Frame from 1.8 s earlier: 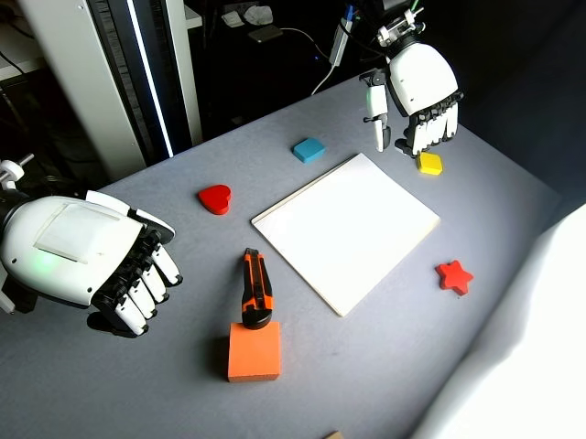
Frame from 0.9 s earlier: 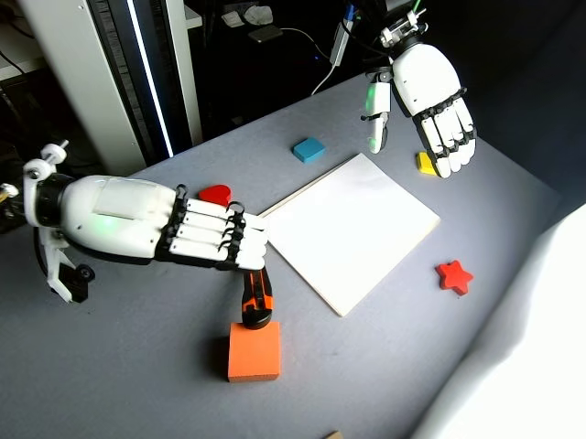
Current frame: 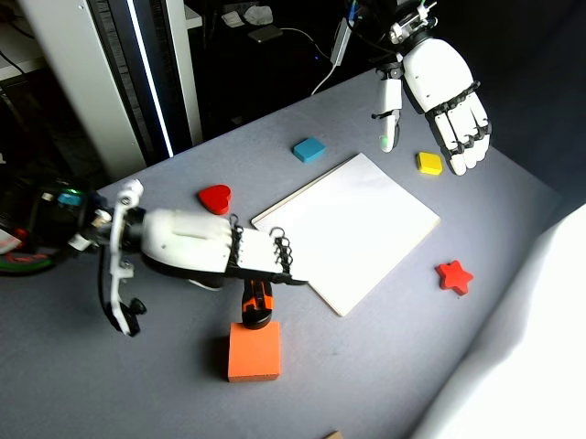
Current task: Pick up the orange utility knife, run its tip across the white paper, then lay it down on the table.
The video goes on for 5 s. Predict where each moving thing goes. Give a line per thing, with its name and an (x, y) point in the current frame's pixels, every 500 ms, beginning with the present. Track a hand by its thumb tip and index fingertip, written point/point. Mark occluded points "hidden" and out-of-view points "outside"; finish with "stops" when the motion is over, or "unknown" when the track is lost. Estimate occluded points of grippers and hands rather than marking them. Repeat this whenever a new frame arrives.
orange and black utility knife: (257, 289) (257, 289) (259, 289) (262, 288) (262, 288) (261, 288) (260, 287) (260, 288) (262, 287) (266, 278) (286, 266)
orange cube: (254, 352) (254, 352) (254, 351) (255, 350) (253, 350) (250, 352) (238, 353) (228, 352) (231, 352) (231, 349) (230, 345)
left robot hand: (217, 286)/(300, 257) (234, 295)/(316, 267) (246, 303)/(332, 276) (251, 307)/(341, 280) (250, 307)/(330, 283) (250, 307)/(300, 291) (251, 305)/(275, 294) (254, 306)/(270, 293) (257, 304)/(274, 292) (260, 294)/(279, 284) (275, 285)/(300, 275)
right robot hand: (386, 150)/(460, 173) (388, 152)/(459, 175) (389, 154)/(459, 176) (387, 154)/(456, 177) (379, 156)/(444, 182) (369, 159)/(431, 187) stops

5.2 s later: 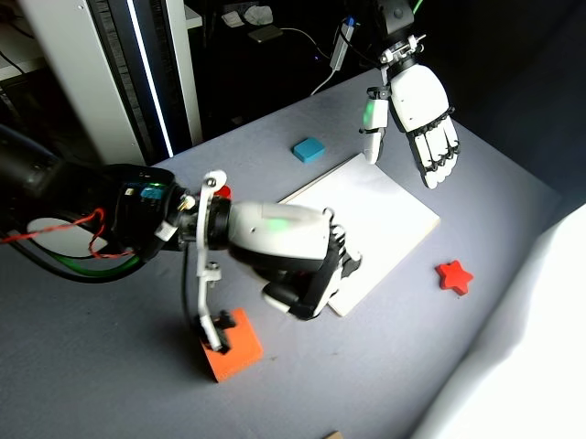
orange and black utility knife: (300, 262) (341, 226) (331, 200) (333, 205) (335, 209) (333, 213) (327, 218) (318, 221) (303, 258) (256, 252) (233, 256)
left robot hand: (286, 284)/(316, 273) (337, 257)/(359, 240) (353, 210)/(350, 203) (355, 213)/(352, 206) (356, 216)/(353, 209) (355, 220)/(352, 213) (349, 225)/(346, 218) (342, 233)/(340, 224) (297, 279)/(325, 266) (244, 273)/(281, 264) (225, 274)/(254, 268)

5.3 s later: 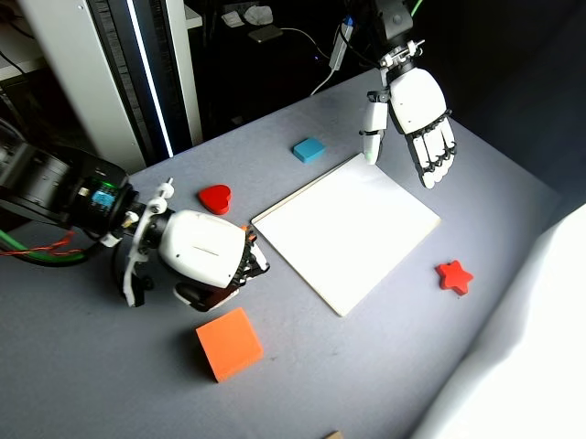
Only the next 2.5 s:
orange and black utility knife: (225, 262) (244, 270) (247, 279) (250, 277) (262, 284) (263, 286)
orange cube: (230, 345) (232, 349) (254, 372) stops
left robot hand: (219, 277)/(243, 273) (235, 284)/(259, 284) (230, 290)/(287, 283) (229, 289)/(307, 286) (227, 283)/(310, 283) (208, 269)/(299, 274)
right robot hand: (371, 163)/(428, 187) (371, 163)/(428, 186) (372, 163)/(429, 187) (372, 163)/(429, 187) (372, 163)/(429, 186) (378, 162)/(440, 186)

